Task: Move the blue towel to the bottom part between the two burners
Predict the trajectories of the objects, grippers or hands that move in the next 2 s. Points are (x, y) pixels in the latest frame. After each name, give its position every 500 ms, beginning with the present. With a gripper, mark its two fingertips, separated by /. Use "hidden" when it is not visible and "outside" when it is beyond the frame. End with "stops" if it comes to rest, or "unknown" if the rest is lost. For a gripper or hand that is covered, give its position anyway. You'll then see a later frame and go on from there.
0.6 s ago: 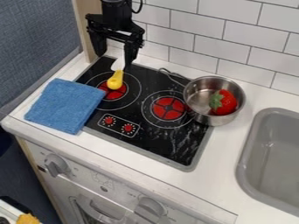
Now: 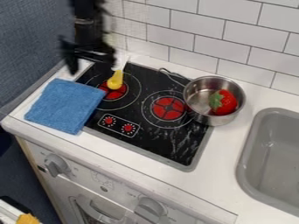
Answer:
blue towel: (65, 106) (66, 106) (80, 112) (117, 127) (123, 130)
black robot gripper: (73, 74)/(103, 81) (55, 89)/(83, 95) (60, 103)/(89, 109) (100, 117)/(135, 125) (126, 127)/(163, 133)

